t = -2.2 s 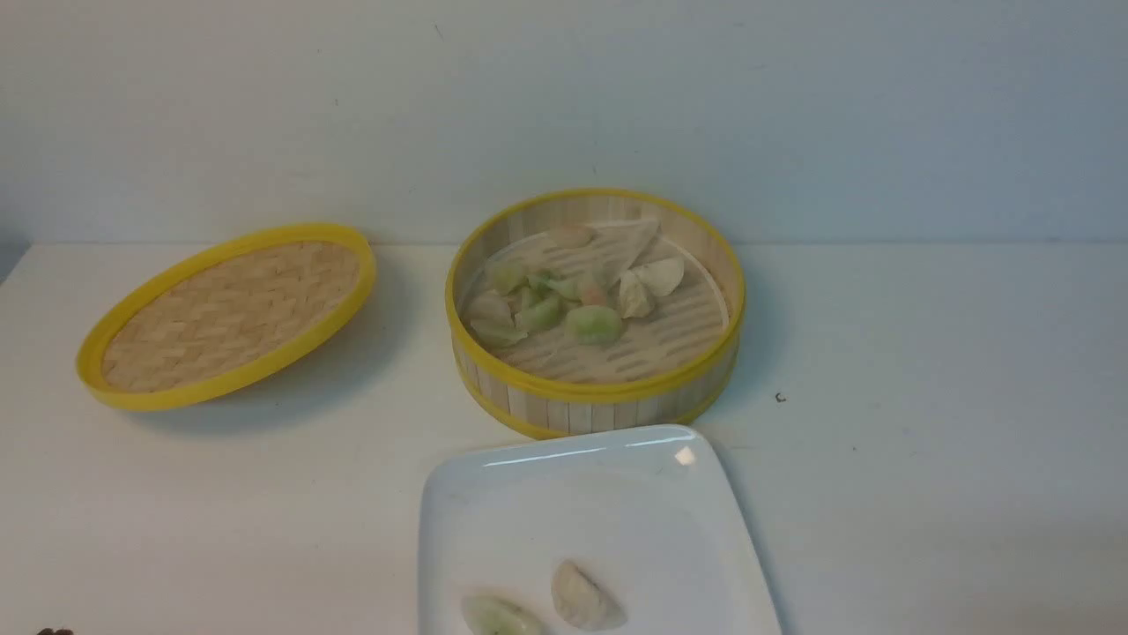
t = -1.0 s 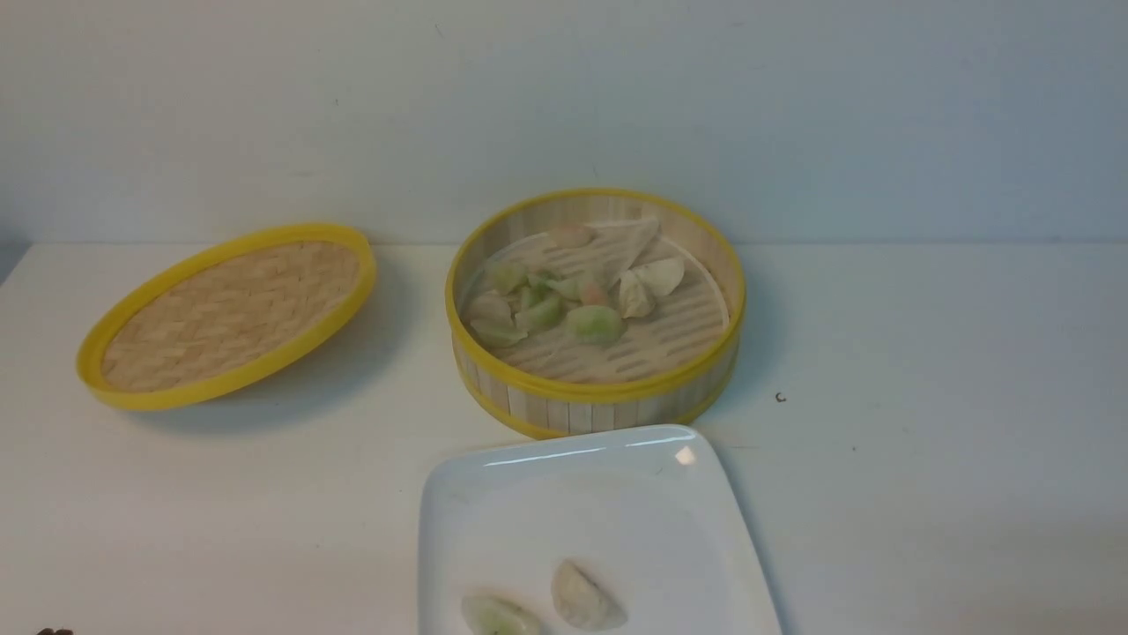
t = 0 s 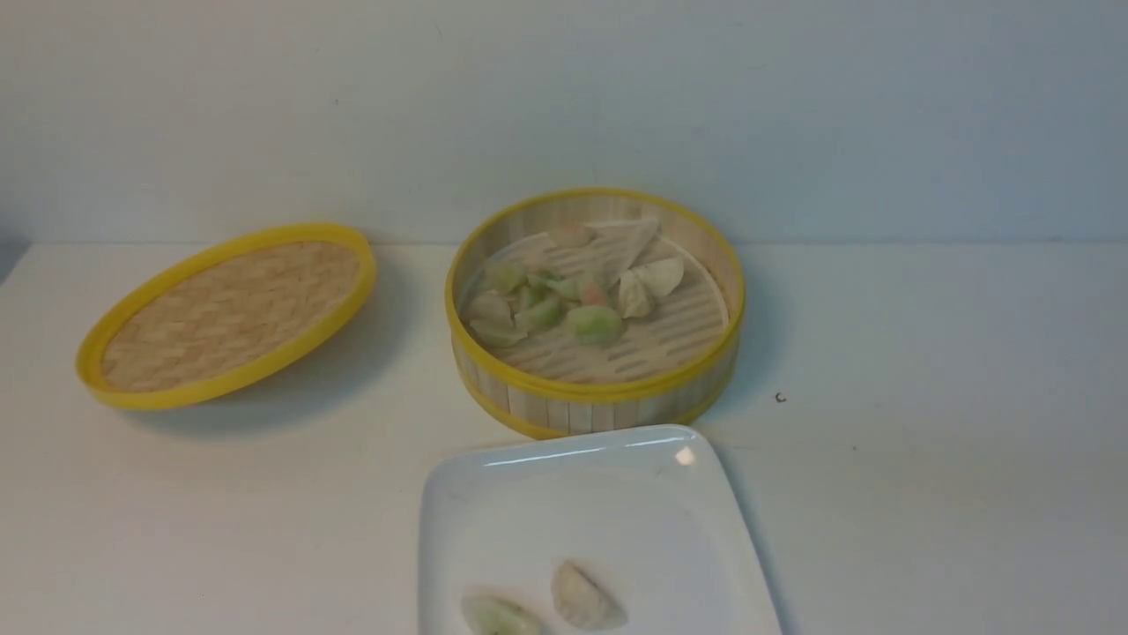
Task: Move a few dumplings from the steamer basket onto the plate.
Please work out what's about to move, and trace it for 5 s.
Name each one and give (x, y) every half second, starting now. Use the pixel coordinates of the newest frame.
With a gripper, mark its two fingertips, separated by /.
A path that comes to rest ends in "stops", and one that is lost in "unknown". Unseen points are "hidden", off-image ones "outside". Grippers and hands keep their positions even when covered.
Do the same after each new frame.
robot's left gripper: outside (195, 418)/(195, 418) (414, 247)/(414, 247) (490, 242)/(495, 245) (490, 280)/(519, 306) (484, 281)/(511, 310) (482, 297)/(504, 313) (496, 215)/(496, 215) (488, 288)/(514, 302) (484, 302)/(513, 321) (485, 312)/(503, 323)
robot's right gripper: outside (1087, 441)/(1087, 441) (1068, 446)/(1068, 446) (1050, 446)/(1050, 446) (1047, 465)/(1047, 465) (1025, 506)/(1025, 506) (1003, 485)/(1003, 485) (995, 474)/(995, 474) stops

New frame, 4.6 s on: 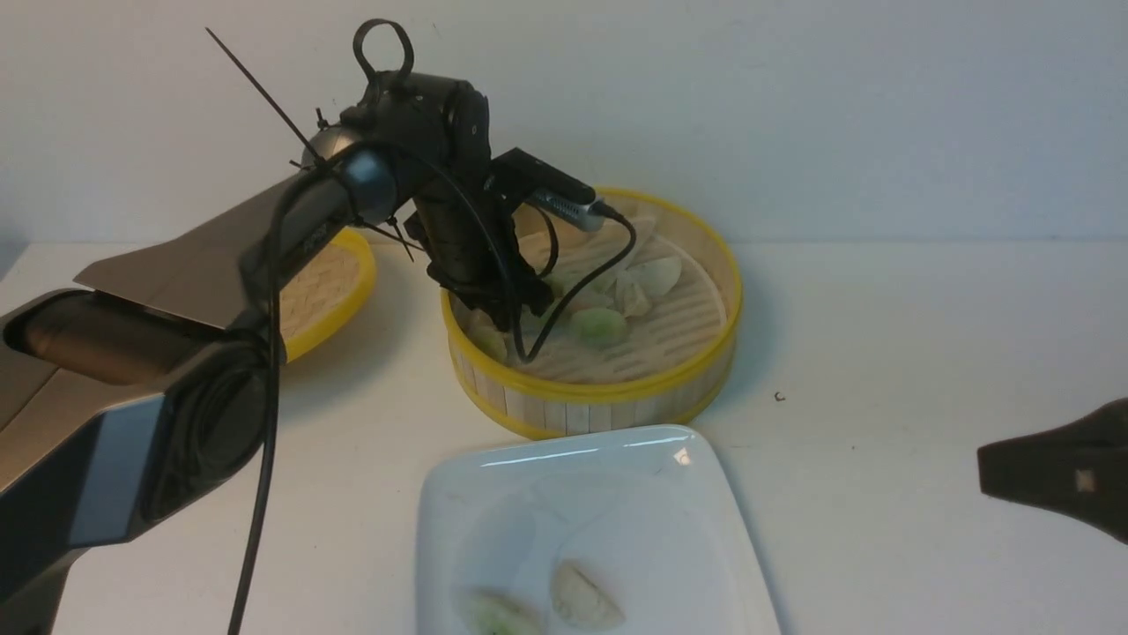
pale pink dumpling: (483, 321) (493, 322) (507, 291) (524, 332) (547, 516) (565, 515) (576, 513) stops
white dumpling: (633, 295) (633, 295) (633, 295) (633, 295) (633, 295) (633, 295) (633, 295) (632, 296) (634, 281) (641, 303) (615, 515)
green dumpling: (492, 344) (508, 351) (518, 350) (524, 347) hidden hidden (524, 347) stops
robot's left gripper: (484, 305)/(508, 321) (489, 311)/(506, 322) (535, 178)/(554, 189) (522, 330)/(543, 344) (559, 507)/(580, 525) (496, 432)/(529, 464) (326, 324)/(326, 324) (244, 379)/(244, 379) (226, 380)/(226, 380) (212, 370)/(212, 370) (208, 366)/(208, 366)
robot's right gripper: (995, 471)/(995, 471) (994, 473)/(994, 473) (993, 492)/(993, 492) (1002, 477)/(1002, 477) (1004, 460)/(1004, 460) (984, 274)/(984, 274) (748, 250)/(757, 247) (628, 295)/(672, 282) (640, 319)/(660, 314) (670, 189)/(695, 183) (646, 544)/(664, 531)

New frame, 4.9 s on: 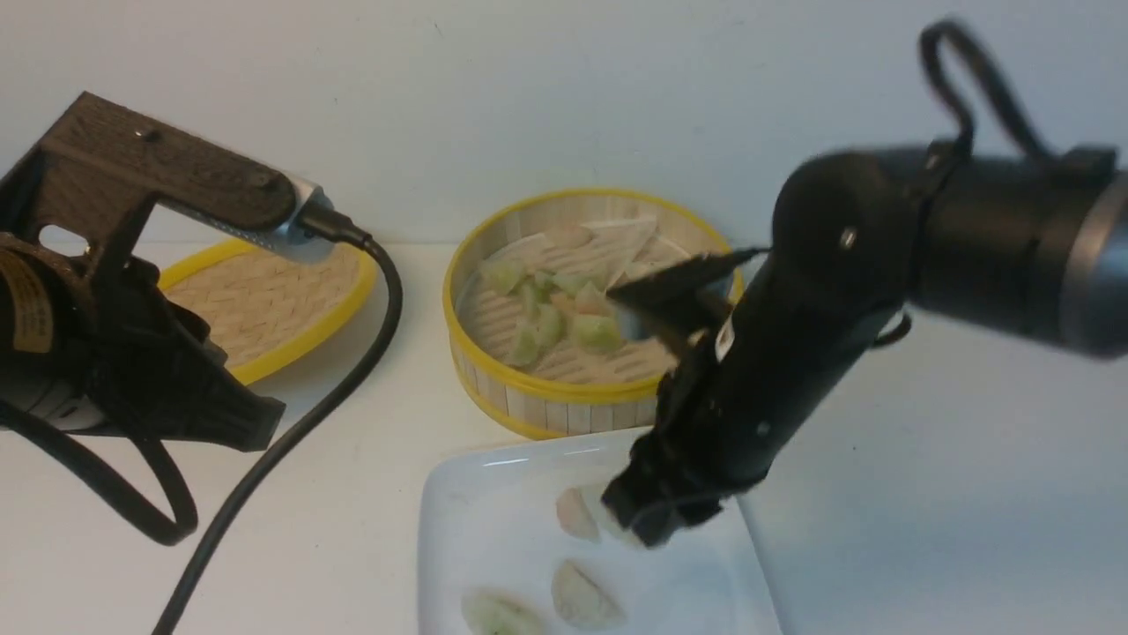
white dumpling: (613, 515) (628, 516) (643, 516) (654, 517) stops
green dumpling: (601, 332) (601, 332) (601, 332) (601, 332) (601, 332) (601, 332) (601, 332) (599, 335) (599, 323) (620, 305) (647, 466)
robot's left gripper: (208, 367)/(208, 367) (211, 369)/(211, 369) (207, 400)/(207, 400) (200, 460)/(200, 460) (225, 479)/(225, 479) (233, 470)/(233, 470) (235, 467)/(235, 467) (225, 460)/(225, 460) (233, 449)/(233, 449) (234, 450)/(234, 450) (248, 430)/(248, 430)
robot's right gripper: (651, 514)/(670, 502) (627, 552)/(678, 515) (637, 252)/(688, 223) (631, 280)/(671, 246) (656, 299)/(679, 286) (652, 199)/(652, 198) (592, 294)/(630, 274) (579, 347)/(618, 312) (586, 346)/(609, 327) (617, 303)/(646, 285) (669, 613)/(691, 595)

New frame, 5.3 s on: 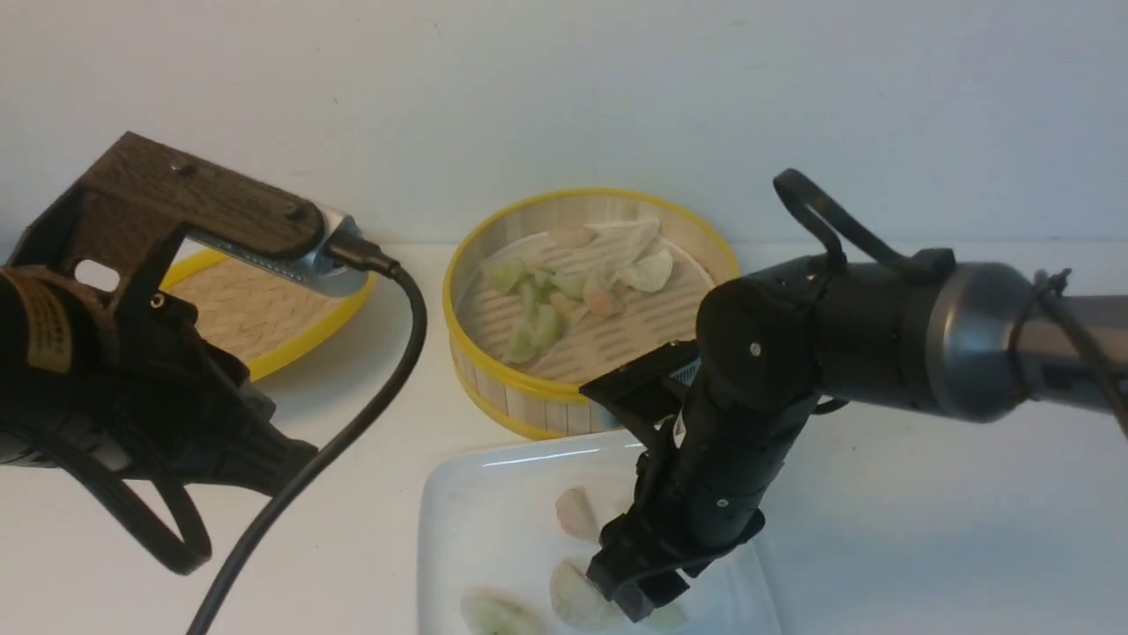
robot's left gripper: (255, 418)/(255, 418) (255, 418)/(255, 418) (275, 401)/(275, 401) (314, 364)/(314, 364) (171, 310)/(171, 310) (126, 313)/(126, 313) (82, 386)/(82, 386) outside outside stops
robot's right gripper: (634, 600)/(681, 566) (738, 328)/(744, 324) outside outside outside outside outside outside outside outside outside

